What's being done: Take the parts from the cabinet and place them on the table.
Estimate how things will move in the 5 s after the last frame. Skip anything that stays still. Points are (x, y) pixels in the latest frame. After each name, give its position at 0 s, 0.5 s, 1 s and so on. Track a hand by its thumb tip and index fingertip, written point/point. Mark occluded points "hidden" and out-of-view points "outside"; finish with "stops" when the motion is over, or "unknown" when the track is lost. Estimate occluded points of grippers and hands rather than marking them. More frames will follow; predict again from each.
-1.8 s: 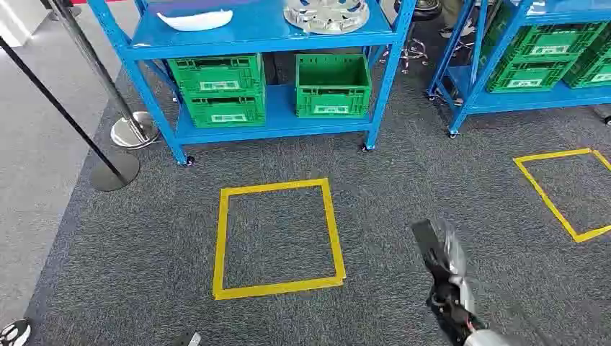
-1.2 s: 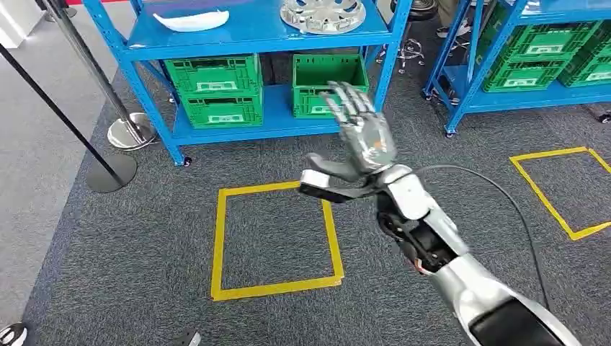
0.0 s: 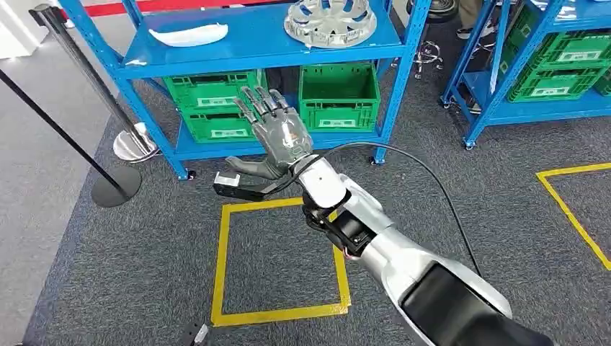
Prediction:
silver wheel cover: (330, 19) (345, 40) (360, 60) (373, 63) (371, 62) (369, 63) (369, 68) (374, 82) (370, 92) (377, 107) (378, 114)
right robot hand: (227, 160)/(236, 98) (252, 138)/(272, 86) (277, 117)/(307, 73) (401, 78)/(443, 39) (398, 89)/(439, 49) (379, 89)/(419, 47) (364, 91)/(402, 46) (359, 95)/(393, 50) (360, 101)/(395, 55) (361, 110)/(393, 60) (372, 118)/(393, 63)

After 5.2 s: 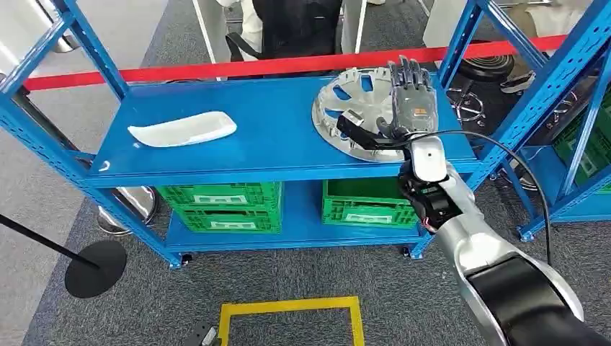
silver wheel cover: (374, 115) (391, 121) stops
right robot hand: (378, 119)/(391, 63) (378, 121)/(386, 65) (373, 134)/(383, 83) (369, 147)/(380, 101) (372, 155)/(382, 112) (379, 166)/(384, 126) (383, 176)/(386, 135) (381, 175)/(390, 125) (374, 166)/(382, 118) (368, 172)/(372, 124) (366, 175)/(368, 127)

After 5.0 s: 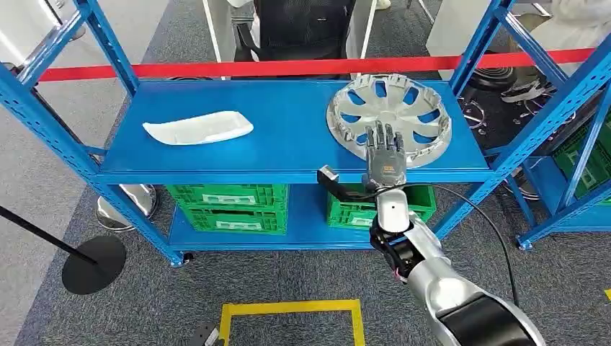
silver wheel cover: (390, 121) (395, 126) (385, 134) (407, 143) (421, 146) (423, 146) (426, 146) (425, 146) (426, 147) (409, 134) (360, 123)
right robot hand: (366, 175)/(368, 127) (367, 176)/(369, 129) (370, 179)/(374, 135) (375, 181)/(378, 139) (384, 181)/(387, 142) (392, 179)/(396, 144) (400, 177)/(404, 150) (404, 175)/(406, 162) (406, 177)/(408, 165) (391, 164)/(397, 153) (377, 169)/(390, 151)

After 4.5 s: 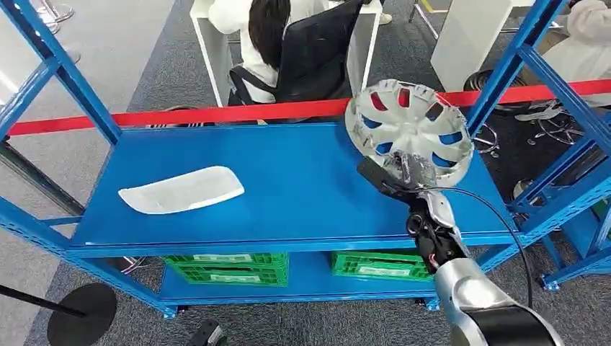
silver wheel cover: (409, 134) (360, 123) (311, 112) (311, 110) (314, 118) (320, 120) (318, 116) (314, 109) (308, 107) (308, 100) (308, 93)
right robot hand: (391, 164)/(397, 153) (377, 169)/(390, 151) (363, 173)/(383, 149) (369, 181)/(390, 155) (370, 189)/(393, 162) (379, 196)/(400, 167) (382, 194)/(404, 166) (381, 188)/(402, 159) (377, 188)/(400, 158) (379, 184)/(402, 154) (379, 182)/(404, 153)

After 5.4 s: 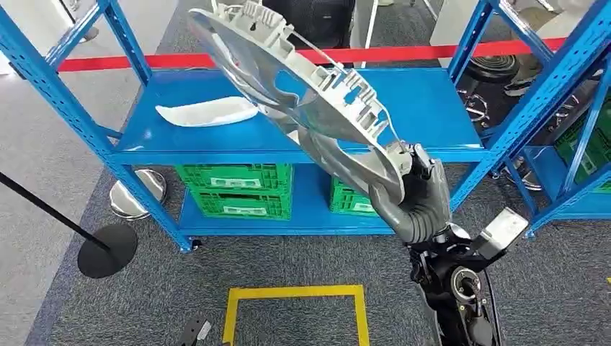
silver wheel cover: (301, 101) (295, 106) (289, 111) (284, 103) (279, 87) (281, 74) (284, 69) (286, 69) (286, 77) stops
right robot hand: (375, 186)/(399, 155) (371, 190)/(395, 160) (366, 194)/(392, 165) (361, 191)/(387, 162) (359, 181)/(385, 152) (361, 170)/(387, 141) (363, 163)/(389, 136) (362, 161)/(389, 135) (364, 165)/(391, 139) stops

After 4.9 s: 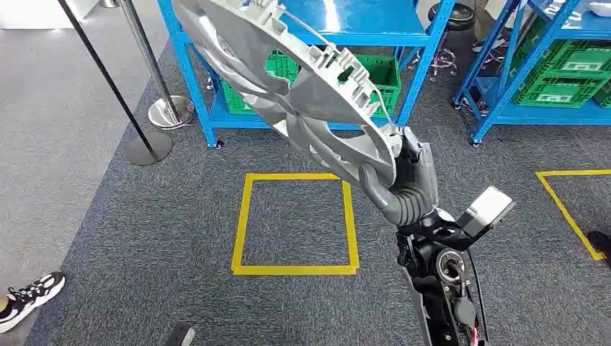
silver wheel cover: (288, 78) (287, 84) (286, 90) (285, 93) (296, 97) (310, 104) (321, 107) (321, 96) (322, 86) (318, 105) (333, 110)
right robot hand: (366, 166)/(393, 141) (365, 169)/(392, 144) (364, 172)/(391, 146) (367, 174)/(394, 147) (372, 178)/(400, 152) (381, 184)/(410, 158) (388, 187)/(418, 163) (390, 183)/(420, 158) (391, 178)/(423, 154) (387, 185)/(418, 162) (394, 190)/(426, 167)

